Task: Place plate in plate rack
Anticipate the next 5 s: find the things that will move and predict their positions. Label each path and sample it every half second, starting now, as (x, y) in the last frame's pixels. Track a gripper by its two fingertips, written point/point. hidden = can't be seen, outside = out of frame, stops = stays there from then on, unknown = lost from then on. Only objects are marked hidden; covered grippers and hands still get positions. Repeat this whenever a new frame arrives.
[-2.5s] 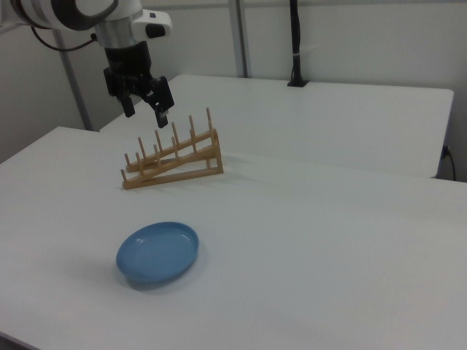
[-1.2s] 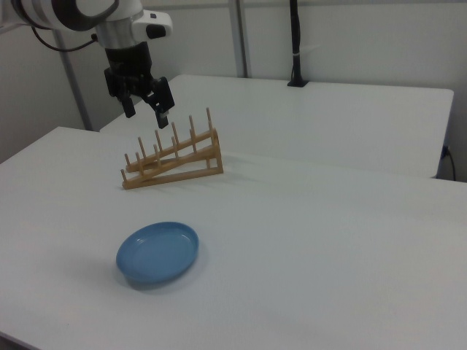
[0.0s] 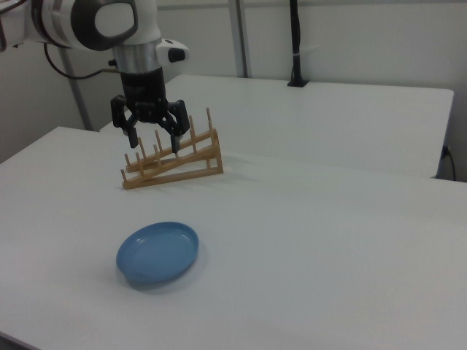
blue plate: (158, 252) (158, 252) (158, 252) (158, 252) (158, 252) (158, 252) (158, 249) (160, 245) (164, 242) (169, 240) (169, 240)
gripper: (175, 151)/(137, 147) (191, 167)/(151, 164) (203, 190)/(163, 188) (205, 218)/(167, 215) (215, 240)/(179, 236) (208, 248)/(182, 244) (201, 251)/(190, 249) (200, 249)/(195, 248) (203, 200)/(202, 200) (204, 164)/(204, 164) (205, 189)/(197, 189)

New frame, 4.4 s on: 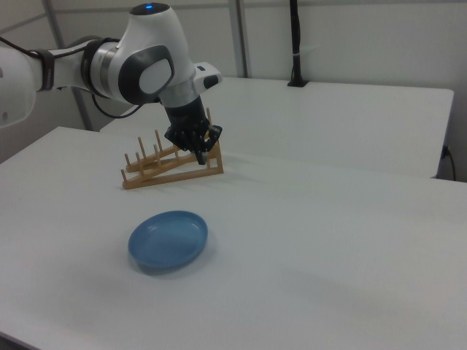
blue plate: (169, 240) (169, 240) (169, 240) (169, 240) (169, 239) (169, 237) (170, 235) (173, 222) (183, 184) (189, 129) (184, 100)
gripper: (204, 162)/(204, 162) (204, 184)/(198, 184) (215, 217)/(185, 215) (216, 241)/(188, 239) (214, 249)/(194, 248) (206, 248)/(202, 247) (205, 244)/(202, 244) (209, 223)/(207, 223) (216, 179)/(214, 179) (215, 111)/(213, 112) (202, 73)/(201, 74)

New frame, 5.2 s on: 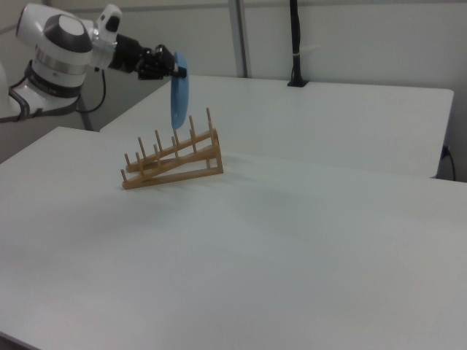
blue plate: (180, 90) (179, 91) (179, 91) (178, 96) (177, 104) (178, 111) (182, 118) (185, 124) stops
gripper: (186, 73)/(185, 74) (181, 70)/(181, 71) (181, 80)/(180, 80) (180, 88)/(179, 88) (176, 99)/(175, 99) (178, 107)/(177, 107) (184, 106)/(178, 110) (182, 98)/(171, 97) (150, 94)/(141, 84) (107, 108)/(99, 96) (107, 122)/(95, 107)

